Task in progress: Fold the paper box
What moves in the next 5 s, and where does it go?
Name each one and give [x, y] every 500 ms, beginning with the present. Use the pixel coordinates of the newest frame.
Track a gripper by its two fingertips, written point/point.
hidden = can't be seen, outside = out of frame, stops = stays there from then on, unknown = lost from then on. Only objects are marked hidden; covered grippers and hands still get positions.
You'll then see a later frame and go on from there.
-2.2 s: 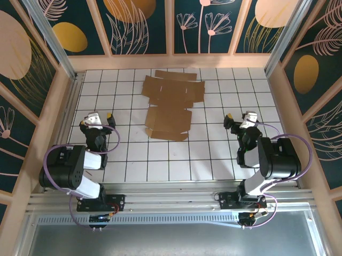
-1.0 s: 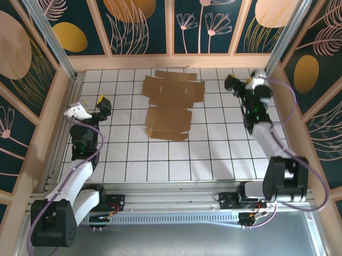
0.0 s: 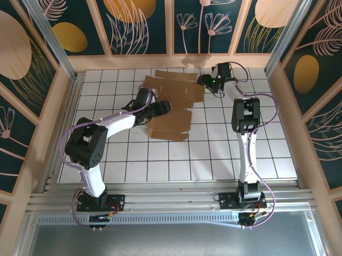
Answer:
brown cardboard box: [171, 106] [170, 111] [170, 121] [172, 123] [172, 124] [173, 124] [174, 123] [176, 118] [178, 114] stops
robot's left gripper: [159, 110]/[169, 107] [159, 116]/[166, 113] [155, 126]/[164, 123] [156, 49]/[170, 59] [157, 77]/[166, 87] [154, 96]/[159, 100] [155, 97]/[156, 97] [161, 81]/[161, 82] [166, 89]/[166, 89] stops
robot's right gripper: [198, 82]/[205, 86] [192, 88]/[193, 88] [192, 96]/[192, 96] [192, 95]/[192, 95] [189, 97]/[190, 97] [188, 97]/[188, 97] [188, 93]/[194, 92] [180, 114]/[180, 114] [179, 121]/[179, 121] [187, 117]/[189, 119] [190, 92]/[190, 98]

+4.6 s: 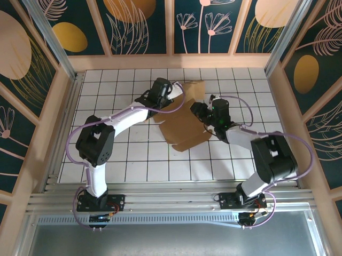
robot's left gripper: [166, 90]/[166, 91] [165, 90]/[165, 90] [166, 90]/[166, 90] [167, 88]/[174, 102] [157, 61]/[176, 68] [162, 88]/[175, 93] [164, 89]/[175, 93] [152, 87]/[165, 88] [146, 106]/[151, 102] [158, 102]/[164, 96] [161, 104]/[167, 99]
robot's right gripper: [191, 107]/[193, 109] [188, 87]/[188, 94] [183, 83]/[183, 89] [185, 87]/[185, 88] [188, 93]/[188, 93] [189, 95]/[189, 95] [185, 95]/[186, 98] [183, 95]/[183, 95] stops

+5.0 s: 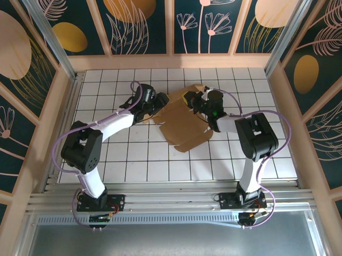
robot's left gripper: [161, 105]/[167, 99] [163, 101]/[167, 97] [155, 97]/[163, 91] [150, 128]/[155, 126] [151, 130]/[157, 127] [151, 123]/[158, 119] [156, 119]/[160, 117] [164, 115]/[167, 114] [163, 115]/[168, 114] [154, 114]/[160, 114] [120, 87]/[126, 85]

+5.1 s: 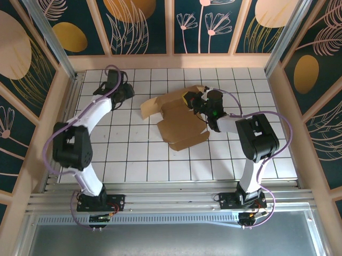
brown cardboard box: [178, 116] [180, 116] [184, 116] [187, 119] [188, 119] [188, 119] [186, 116] [185, 113] [185, 113] [184, 115] [182, 119]
robot's left gripper: [125, 92]/[130, 90] [146, 109]/[150, 107] [156, 112]/[159, 111] [156, 113]/[161, 114] [164, 116]/[169, 118] [156, 108]/[167, 112] [159, 103]/[167, 106] [160, 94]/[166, 97] [159, 97]/[164, 98] [156, 100]/[163, 101] [156, 108]/[163, 109]
robot's right gripper: [183, 96]/[183, 96] [183, 96]/[183, 96] [183, 96]/[183, 96] [183, 96]/[183, 96] [183, 96]/[183, 96] [184, 95]/[184, 96] [183, 94]/[183, 94] [179, 100]/[180, 103] [203, 64]/[214, 62] [204, 85]/[215, 83] [196, 88]/[206, 87]

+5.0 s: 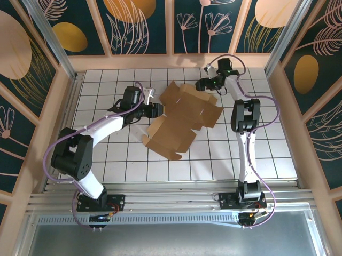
brown cardboard box: [182, 119] [182, 119] [175, 109] [192, 108] [191, 109] [190, 109] [188, 110] [187, 112] [186, 114] stops
robot's left gripper: [156, 108]/[163, 109] [154, 110]/[164, 111] [142, 107]/[155, 108] [135, 104]/[147, 105] [150, 105]/[154, 105] [171, 107]/[172, 107] [172, 105]/[172, 105] [162, 105]/[167, 105] [149, 72]/[157, 77] [158, 86]/[164, 92] [168, 93]/[168, 93]
robot's right gripper: [196, 88]/[206, 87] [199, 95]/[205, 94] [195, 86]/[195, 86] [197, 87]/[197, 87] [198, 90]/[198, 90] [199, 91]/[199, 90] [198, 91]/[198, 91] stops

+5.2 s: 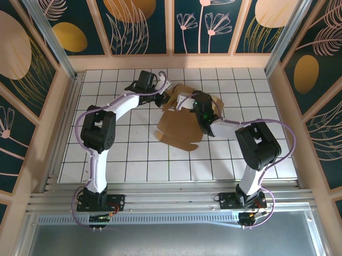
brown cardboard box: [187, 116] [184, 118] [186, 119] [188, 121] [184, 125] [183, 126] [182, 126] [182, 127] [183, 127] [182, 126] [181, 125]
robot's left gripper: [169, 97]/[169, 97] [170, 96]/[171, 96] [177, 95]/[179, 95] [178, 100]/[182, 101] [172, 116]/[176, 119] [165, 112]/[173, 119] [148, 100]/[156, 106] [151, 99]/[158, 104] [162, 103]/[166, 110] [171, 105]/[174, 112] [174, 103]/[175, 104]
robot's right gripper: [195, 92]/[195, 92] [193, 91]/[193, 91] [196, 92]/[196, 92] [196, 93]/[196, 93] [194, 99]/[194, 99] [191, 103]/[191, 102] stops

